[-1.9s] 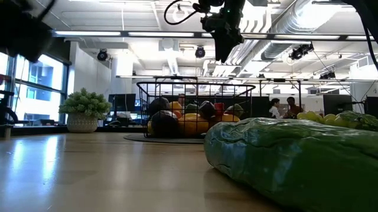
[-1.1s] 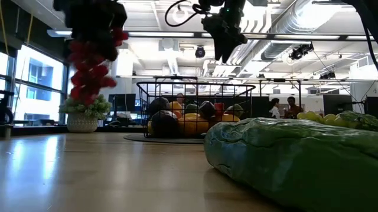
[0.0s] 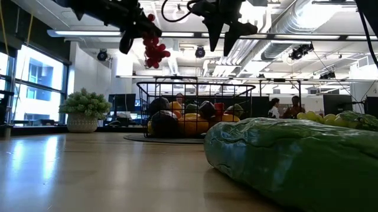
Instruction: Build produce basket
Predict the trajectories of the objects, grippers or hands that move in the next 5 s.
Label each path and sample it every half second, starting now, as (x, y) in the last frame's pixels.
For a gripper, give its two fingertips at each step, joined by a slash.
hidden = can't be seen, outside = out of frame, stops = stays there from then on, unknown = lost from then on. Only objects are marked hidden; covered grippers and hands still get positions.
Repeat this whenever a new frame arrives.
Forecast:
red grape bunch: (155, 44) (162, 62) (164, 79) (164, 83) (168, 102) (170, 104) stops
robot's left gripper: (160, 33)/(160, 33) (168, 52)/(168, 51) (170, 70)/(171, 68) (169, 74)/(173, 68) (167, 69)/(173, 63) (165, 60)/(170, 56) (153, 45)/(157, 46) (155, 44)/(159, 44) (159, 44)/(164, 42) (165, 42)/(170, 39) (168, 40)/(173, 35)
robot's right gripper: (214, 52)/(225, 56) (214, 51)/(226, 54) (218, 51)/(230, 54) (228, 52)/(239, 55) (230, 51)/(240, 55) (234, 53)/(242, 55) (257, 66)/(266, 66) (294, 70)/(306, 72) (314, 85)/(327, 87) (332, 121)/(345, 121) (338, 139)/(348, 140)

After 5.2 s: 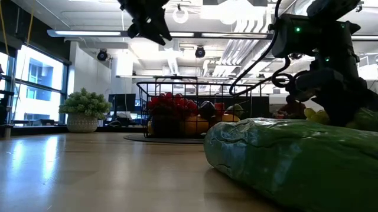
green grape bunch: (346, 122) (319, 98) (273, 79) (228, 61) (182, 43) (179, 59) (177, 71) (179, 77) (184, 77) (185, 77) (181, 71)
robot's left gripper: (164, 43)/(169, 39) (149, 52)/(154, 52) (137, 60)/(142, 60) (130, 62)/(134, 64) (131, 63)/(136, 63) stops
robot's right gripper: (344, 139)/(348, 140) (312, 108)/(314, 110) (239, 53)/(241, 55) (199, 33)/(200, 35) (179, 41)/(180, 43) (169, 63)/(170, 65) (170, 75)/(171, 76) (171, 74)/(174, 82) (174, 71)/(179, 80) (174, 72)/(180, 81) (168, 63)/(172, 71)

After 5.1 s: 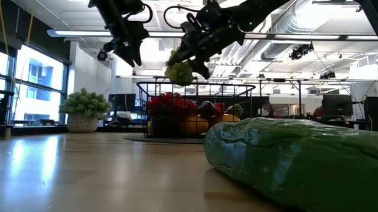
green grape bunch: (180, 69) (181, 85) (182, 95) stops
green cucumber: (302, 164) (302, 164) (302, 164) (302, 164) (302, 164) (302, 164) (302, 164) (302, 164) (308, 163) (269, 111) (225, 72)
robot's left gripper: (133, 64)/(138, 63) (132, 64)/(138, 64) (136, 64)/(140, 63) (135, 58)/(138, 56) (119, 39)/(121, 36) (108, 39)/(110, 36) (107, 36)/(108, 31) stops
robot's right gripper: (169, 64)/(173, 73) (174, 70)/(182, 80) (183, 71)/(192, 82) (181, 64)/(194, 78) (173, 44)/(192, 64) (184, 21)/(215, 51) (215, 45)/(263, 81) (217, 117)/(275, 146) (243, 159)/(270, 167) (229, 108)/(243, 113) (202, 65)/(210, 69)

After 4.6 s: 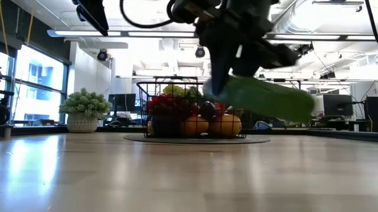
green cucumber: (259, 98) (216, 66) (217, 76) (223, 94) (226, 101) stops
robot's left gripper: (108, 36)/(108, 32) (108, 36)/(109, 32) (109, 35)/(109, 31) (101, 35)/(102, 29) (97, 48)/(95, 39) (96, 47)/(91, 35) (98, 54)/(92, 42) (97, 62)/(90, 51) stops
robot's right gripper: (220, 96)/(233, 101) (202, 62)/(209, 66) (206, 69)/(212, 73) (207, 85)/(216, 90) (205, 70)/(218, 79) (202, 34)/(212, 47) (218, 11)/(227, 23) (250, 6)/(257, 14) (272, 20)/(274, 32) (291, 39)/(288, 53) (297, 47)/(292, 60)

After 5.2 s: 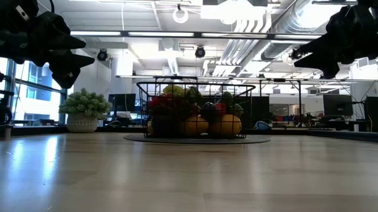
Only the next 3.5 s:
robot's right gripper: (298, 51)/(294, 64) (298, 60)/(296, 73) stops

